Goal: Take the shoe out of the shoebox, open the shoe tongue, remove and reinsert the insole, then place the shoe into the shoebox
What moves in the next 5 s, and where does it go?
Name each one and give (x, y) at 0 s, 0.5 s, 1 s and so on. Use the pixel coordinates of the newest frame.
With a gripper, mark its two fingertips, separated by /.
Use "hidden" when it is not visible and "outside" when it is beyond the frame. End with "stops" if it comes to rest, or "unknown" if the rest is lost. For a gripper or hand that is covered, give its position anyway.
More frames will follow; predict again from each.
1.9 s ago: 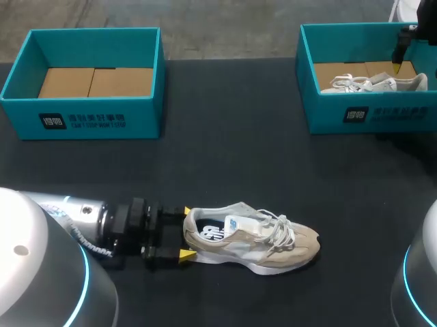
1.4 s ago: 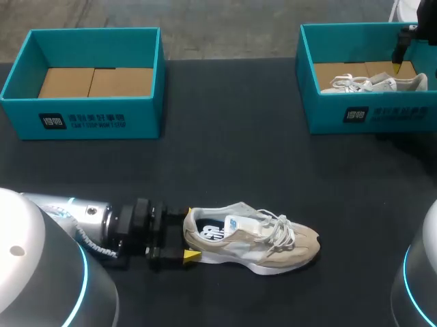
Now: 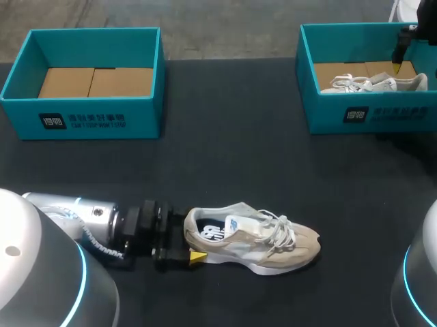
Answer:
robot's right gripper: (397, 73)/(435, 76) (397, 73)/(435, 76) (397, 73)/(435, 76) (397, 73)/(435, 76) (397, 73)/(435, 76) (397, 73)/(435, 76) (397, 73)/(435, 76) (388, 68)/(426, 71) (359, 77)/(398, 82) (361, 78)/(400, 83) (328, 106)/(367, 111)

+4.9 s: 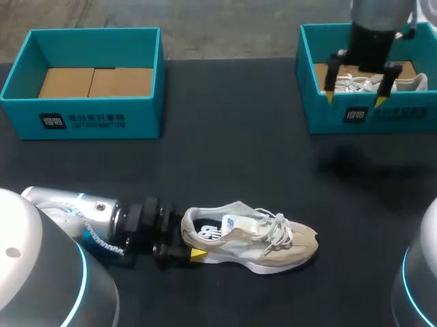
robot's right gripper: (334, 99)/(373, 103) (319, 123)/(359, 130) (321, 124)/(361, 131) (296, 145)/(336, 153) (276, 168)/(315, 176) (275, 168)/(315, 176) (253, 180)/(294, 186) (227, 194)/(268, 198) (220, 196)/(261, 199) (209, 211)/(250, 210) (209, 219)/(249, 216)

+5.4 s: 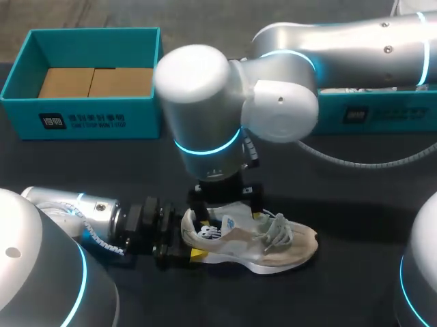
robot's right gripper: (211, 223)/(251, 217) (217, 226)/(255, 217) (215, 229)/(252, 219) (219, 236)/(255, 223) (225, 229)/(262, 218) (235, 223)/(273, 212) (235, 220)/(263, 214) (240, 221)/(248, 219) (243, 221)/(244, 221) (269, 219)/(270, 219) (289, 224)/(290, 225)

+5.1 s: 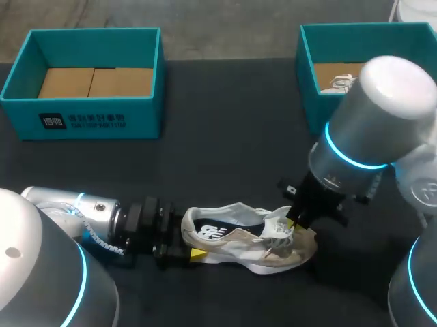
robot's right gripper: (291, 226)/(292, 226) (285, 225)/(298, 233) (250, 204)/(291, 221) (238, 200)/(265, 200) (232, 198)/(232, 198) (240, 203)/(240, 203) (229, 206)/(229, 206) (225, 205)/(225, 205) (214, 217)/(214, 217) (216, 219)/(216, 219) (214, 225)/(214, 225)

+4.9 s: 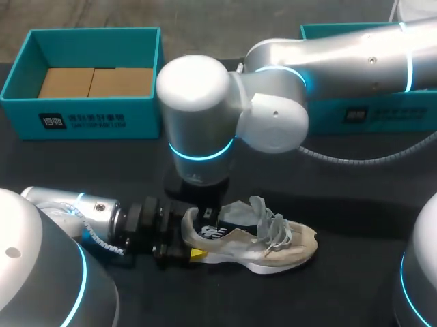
robot's right gripper: (213, 223)/(213, 223) (218, 229)/(218, 229) (228, 231)/(228, 231) (238, 228)/(239, 227) (241, 231)/(245, 221) (243, 234)/(247, 224) (242, 242)/(247, 230) (243, 241)/(246, 233) (241, 241)/(241, 240) (235, 241)/(235, 240) (242, 237)/(242, 237)

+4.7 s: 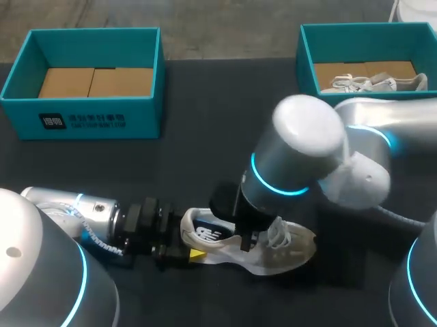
robot's right gripper: (236, 239)/(236, 238) (244, 235)/(245, 235) (249, 235)/(249, 235) (241, 239)/(243, 221) (232, 231)/(233, 214) (231, 222)/(231, 209) (226, 225)/(226, 215) (227, 216)/(227, 216) (229, 207)/(229, 207) (237, 193)/(237, 193) (231, 190)/(231, 190)

